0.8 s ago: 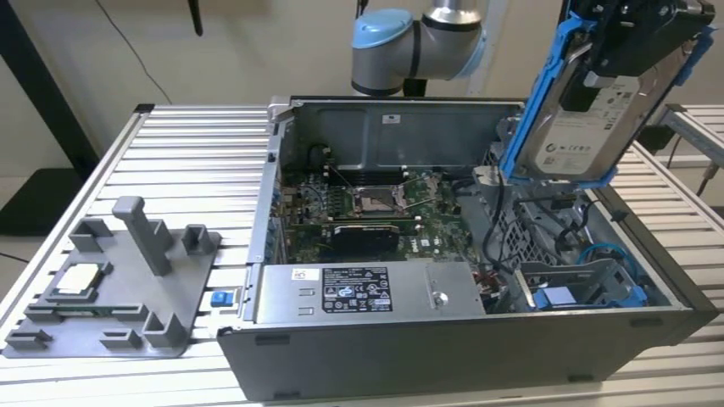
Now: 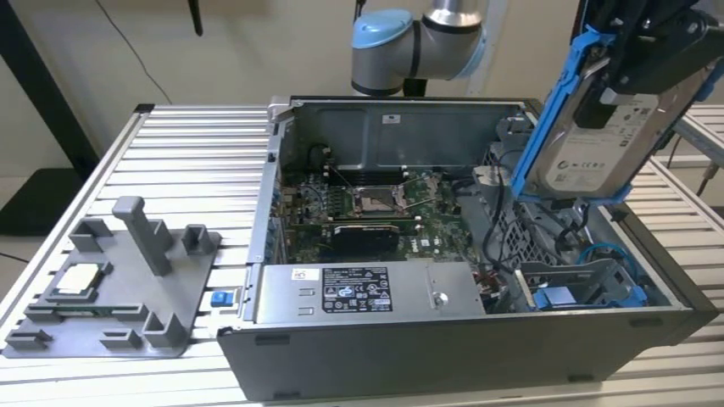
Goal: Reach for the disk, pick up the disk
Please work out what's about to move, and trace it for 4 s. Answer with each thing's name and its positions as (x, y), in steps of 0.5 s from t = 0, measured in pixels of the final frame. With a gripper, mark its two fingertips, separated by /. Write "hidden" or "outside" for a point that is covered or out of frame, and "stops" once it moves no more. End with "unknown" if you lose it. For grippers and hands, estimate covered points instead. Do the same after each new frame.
hard disk in blue caddy: (611, 122) (619, 133) (625, 144) (628, 156) (632, 167) (632, 178) (631, 189) (630, 201) (629, 212)
gripper: (585, 116)/(585, 116) (591, 127)/(591, 127) (597, 138)/(597, 138) (601, 148)/(601, 148) (602, 162)/(602, 162) (607, 175)/(607, 175) (608, 187)/(608, 187) (611, 199)/(611, 199) (614, 209)/(614, 209)

